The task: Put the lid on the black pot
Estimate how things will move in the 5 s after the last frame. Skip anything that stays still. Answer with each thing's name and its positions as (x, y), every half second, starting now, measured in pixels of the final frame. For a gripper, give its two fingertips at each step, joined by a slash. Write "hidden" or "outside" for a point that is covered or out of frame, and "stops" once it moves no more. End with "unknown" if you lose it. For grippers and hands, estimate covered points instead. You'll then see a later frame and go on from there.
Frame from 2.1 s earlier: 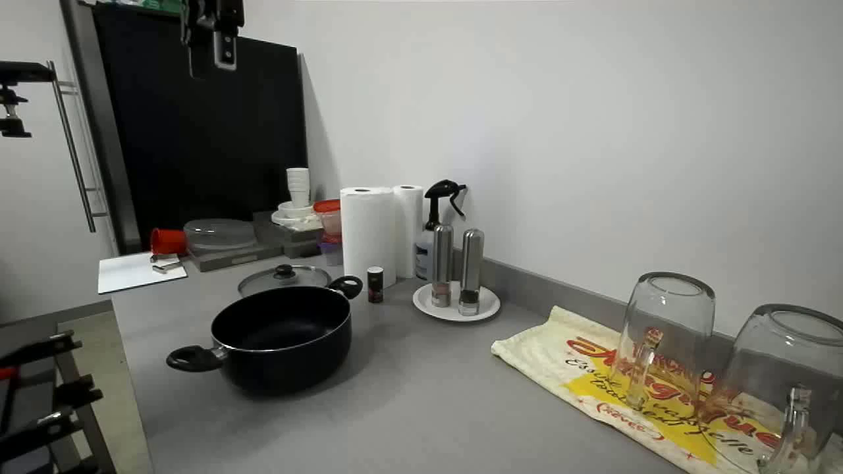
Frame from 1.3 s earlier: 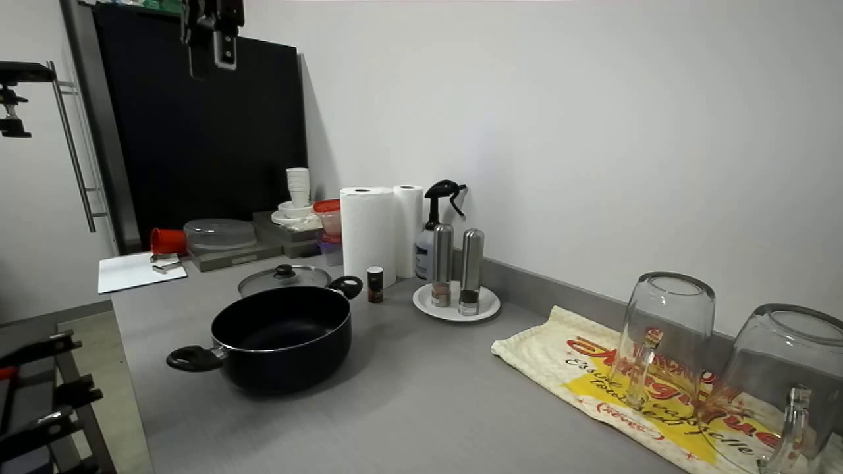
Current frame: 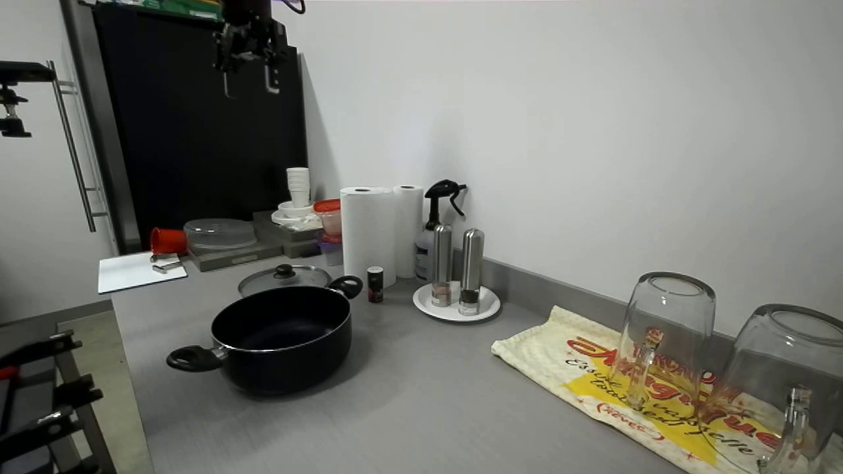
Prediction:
gripper: (274, 92)/(238, 98) (312, 98)/(275, 104) (316, 133)/(281, 134) (304, 179)/(270, 178) (292, 217)/(258, 214) (300, 216)/(267, 213) (302, 215)/(269, 212) (302, 215)/(269, 212) (319, 216)/(288, 216) (310, 233)/(279, 235) (300, 248)/(268, 250)

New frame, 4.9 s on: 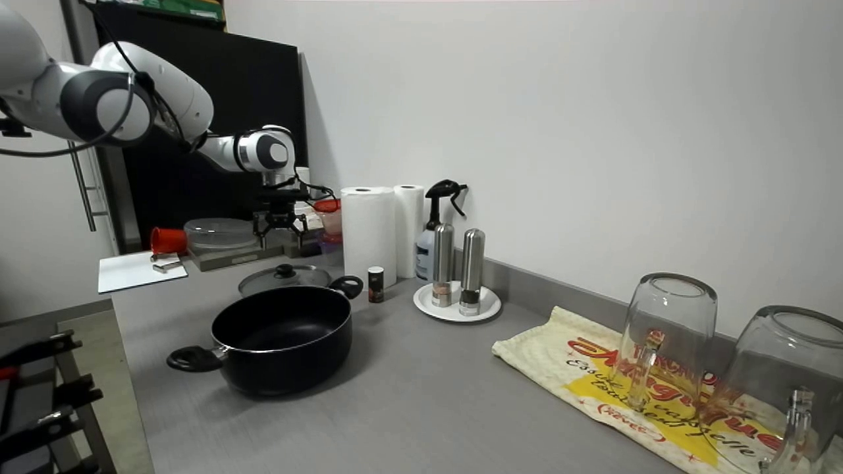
glass lid with black knob: (285, 283) (285, 283) (285, 283) (285, 283) (285, 283) (285, 283) (285, 283) (282, 283) (284, 283) (283, 272) (282, 259)
gripper: (299, 249)/(268, 250) (302, 248)/(270, 250) (307, 261)/(275, 262) (307, 264)/(275, 264) (301, 263)/(270, 262) (301, 265)/(269, 263) (298, 273)/(266, 271) (294, 273)/(275, 272) (293, 272)/(277, 272) (294, 271)/(277, 271) (297, 257)/(280, 257)

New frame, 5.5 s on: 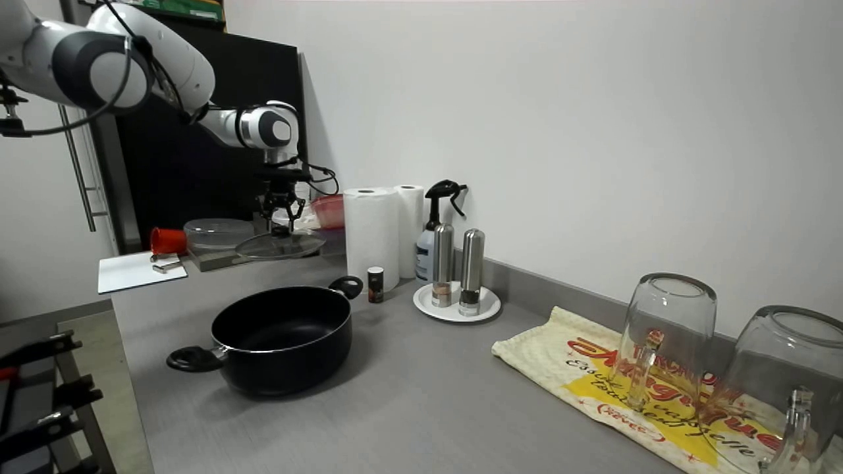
glass lid with black knob: (281, 245) (269, 226) (257, 217) (264, 208) (266, 213) (260, 227) (257, 240) (254, 253) (259, 258) (269, 256) (276, 255)
gripper: (290, 233)/(273, 233) (278, 213)/(261, 213) (266, 204)/(248, 204) (274, 191)/(255, 193) (273, 197)/(255, 199) (266, 214)/(249, 214) (258, 227)/(244, 226) (253, 237)/(242, 234) (255, 246)/(245, 241) (269, 240)/(257, 236) (279, 237)/(264, 232)

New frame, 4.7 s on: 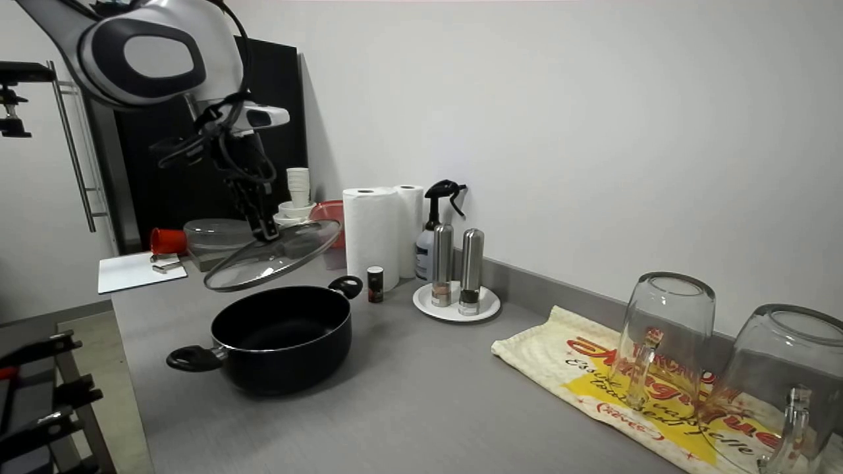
glass lid with black knob: (273, 255) (273, 259) (261, 274) (266, 279) (270, 287) (273, 294) (278, 297) (281, 299) (283, 302) (282, 306) (281, 309)
gripper: (273, 237)/(261, 233) (277, 243)/(261, 238) (267, 255)/(250, 250) (275, 264)/(258, 259) (277, 280)/(259, 273) (281, 283)/(263, 277) (287, 279)/(270, 273) (290, 283)/(272, 277) (292, 286)/(274, 280) (290, 291)/(273, 284) (290, 293)/(272, 287)

